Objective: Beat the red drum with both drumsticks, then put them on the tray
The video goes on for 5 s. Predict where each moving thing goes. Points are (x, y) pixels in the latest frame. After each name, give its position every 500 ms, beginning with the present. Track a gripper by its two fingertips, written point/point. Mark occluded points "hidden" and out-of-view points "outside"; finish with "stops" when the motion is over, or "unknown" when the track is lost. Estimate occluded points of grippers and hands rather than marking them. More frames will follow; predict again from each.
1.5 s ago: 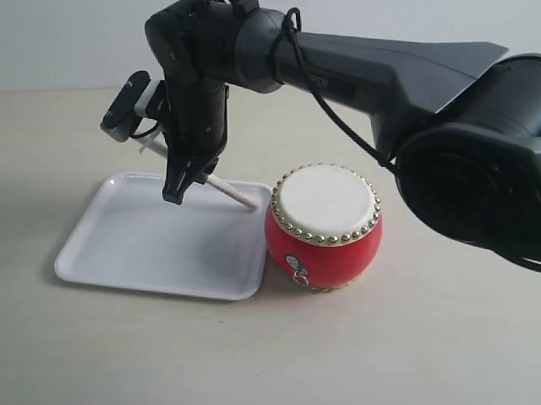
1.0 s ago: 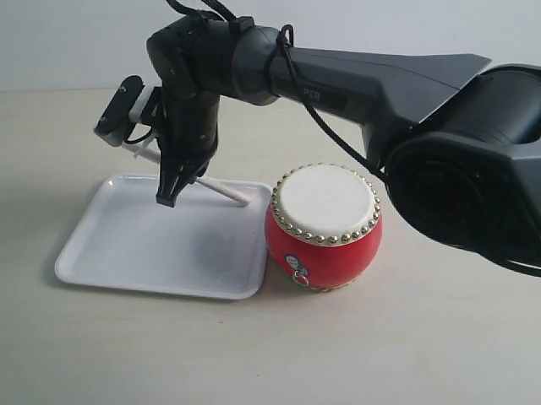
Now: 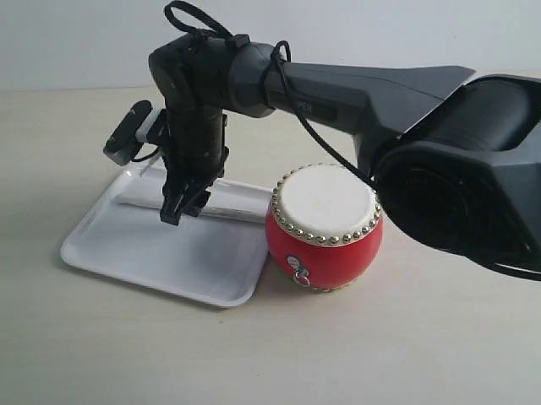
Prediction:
white wooden drumstick: hidden hidden hidden (44, 100) (49, 96) (57, 92) (60, 91) (63, 90) (70, 85) (83, 77) (155, 53)
robot's left gripper: outside (67, 144)/(77, 147) (88, 132)/(91, 134) (107, 127)/(110, 128) (109, 127)/(112, 129) (128, 134)/(131, 136) (133, 133)/(135, 135) (134, 131)/(136, 133) (134, 131)/(137, 132) (130, 136)/(141, 143) (115, 156)/(116, 156)
robot's right gripper: (191, 214)/(206, 184) (139, 82)/(163, 76) (83, 36)/(107, 36) (8, 59)/(33, 52) (15, 67)/(42, 58) (12, 72)/(39, 61) (23, 88)/(47, 80) (26, 82)/(36, 79) (26, 77)/(35, 75) (51, 70)/(61, 66) (122, 43)/(133, 38)

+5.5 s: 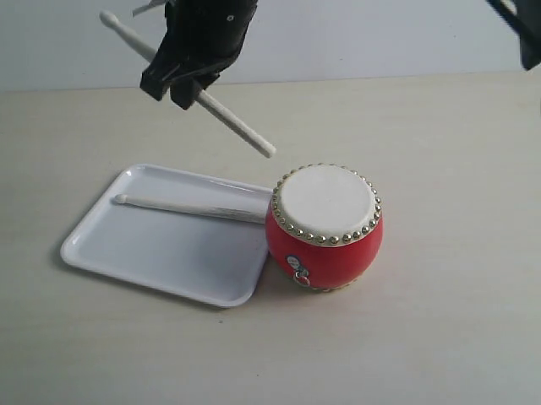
white wooden drumstick: (188, 85) (168, 159) (156, 210) (153, 221) (156, 228) (167, 242) (168, 241) (168, 246) (168, 251) stops
robot's left gripper: outside outside outside outside outside outside outside outside outside outside (22, 95)/(22, 95)
robot's right gripper: (179, 106)/(188, 98) (147, 190)/(154, 180) (156, 226)/(162, 216) (145, 234)/(152, 224) (152, 241)/(159, 231) (161, 256)/(167, 246) (163, 255)/(170, 245) (160, 261)/(174, 239) (139, 213)/(156, 191) (129, 130)/(130, 130) (252, 44)/(252, 43)

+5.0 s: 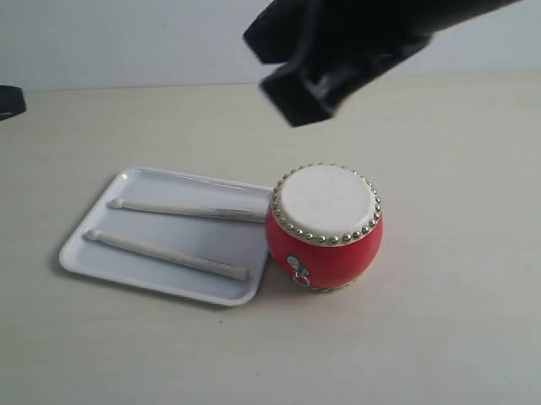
robot's left gripper: (22, 95)/(22, 95) (147, 128)/(147, 128) (137, 117)/(138, 117) (28, 115)/(29, 115) (2, 107)/(2, 107) outside outside outside outside outside outside
robot's right gripper: (252, 44)/(252, 43) outside stops

